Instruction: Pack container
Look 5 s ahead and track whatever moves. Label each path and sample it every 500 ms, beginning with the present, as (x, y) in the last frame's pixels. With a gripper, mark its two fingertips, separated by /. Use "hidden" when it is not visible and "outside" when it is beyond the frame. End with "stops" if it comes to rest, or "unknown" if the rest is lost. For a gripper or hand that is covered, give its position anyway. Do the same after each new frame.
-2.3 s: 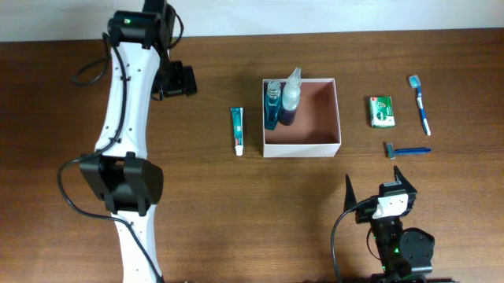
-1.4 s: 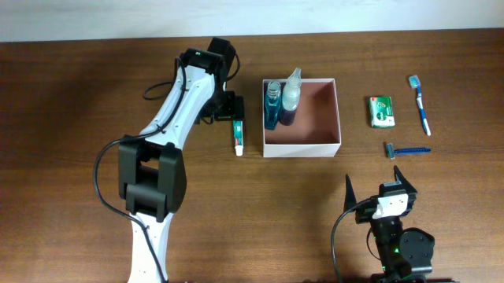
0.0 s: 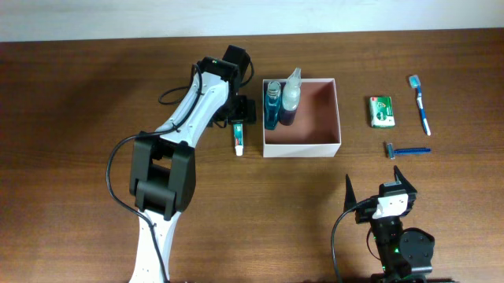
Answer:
robot's left gripper: (214, 125)/(247, 123) (203, 103)/(238, 99) (147, 94)/(182, 83) stops
robot's right gripper: (349, 177)/(391, 169) (349, 177)/(391, 169) (349, 177)/(391, 169) (348, 177)/(390, 169) (362, 164)/(413, 154) (384, 137)/(441, 123) (400, 89)/(449, 84) (401, 87)/(437, 93) (385, 98)/(420, 101) (374, 94)/(408, 92) (368, 106)/(401, 104)

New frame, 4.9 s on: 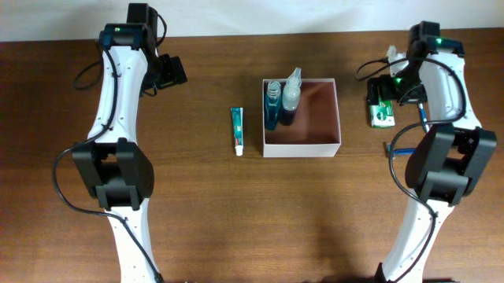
green soap box: (382, 112) (382, 112) (382, 112) (382, 112) (382, 112) (382, 112) (382, 112) (382, 112) (385, 113) (383, 111) (368, 98)
robot's right gripper: (369, 104)/(402, 102) (368, 114)/(400, 111) (367, 116)/(398, 113) (366, 114)/(398, 112) (366, 113)/(398, 111) (366, 115)/(397, 113) (367, 115)/(396, 113) (371, 112)/(393, 110) (373, 112)/(390, 111) (376, 112)/(390, 111) (384, 77)/(400, 77)

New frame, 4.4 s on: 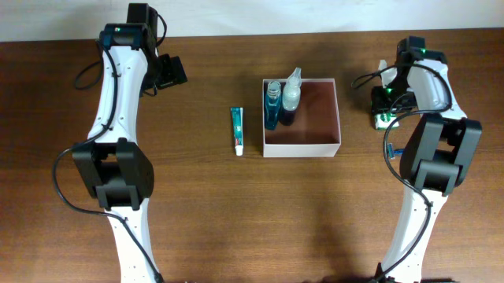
green soap box: (386, 113) (371, 100) (356, 87) (334, 88) (326, 95) (322, 100) (313, 114) (308, 124) stops
robot's right gripper: (374, 114)/(389, 113) (386, 86)/(401, 86) (349, 81)/(365, 80) (321, 84)/(339, 84) (313, 92)/(330, 92) (311, 97)/(327, 97) (309, 97)/(328, 97) (311, 94)/(329, 94) (391, 53)/(418, 61) (422, 49)/(455, 70) (460, 45)/(479, 80)

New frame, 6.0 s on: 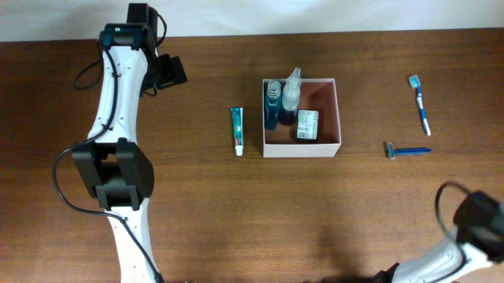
robot's right gripper: outside (495, 124)/outside (470, 129)/(482, 170) (446, 89)/(460, 127) (421, 90)/(457, 106) (416, 86)/(454, 89) (407, 100)/(442, 103) (404, 112)/(435, 113) (404, 116)/(431, 117) (416, 118)/(427, 119) (424, 119)/(424, 119)

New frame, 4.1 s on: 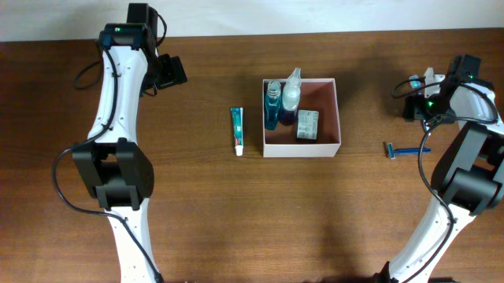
blue and white toothbrush: (421, 105) (422, 105) (426, 97) (418, 73) (380, 59) (343, 65) (327, 78) (322, 87) (321, 94) (311, 106) (299, 118)
robot's right gripper: (405, 117)/(430, 118) (420, 119)/(425, 119) (424, 118)/(424, 118) (428, 80)/(428, 80) (377, 72)/(377, 72) (333, 78)/(333, 78) (327, 92)/(327, 92) (310, 99)/(310, 99) (313, 108)/(314, 108) (312, 109)/(315, 110) (322, 101)/(353, 114)

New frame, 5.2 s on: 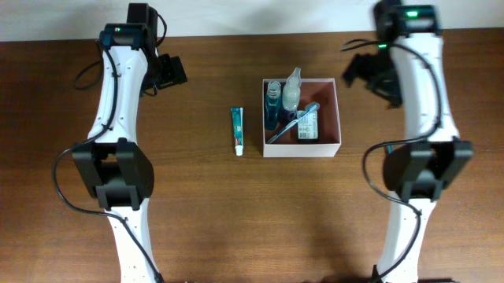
robot's right gripper: (351, 88)/(384, 107) (431, 93)/(451, 126) (427, 147)/(438, 176) (426, 139)/(432, 167) (423, 131)/(432, 160) (415, 138)/(426, 166) (407, 134)/(418, 163) (402, 135)/(413, 165) stops

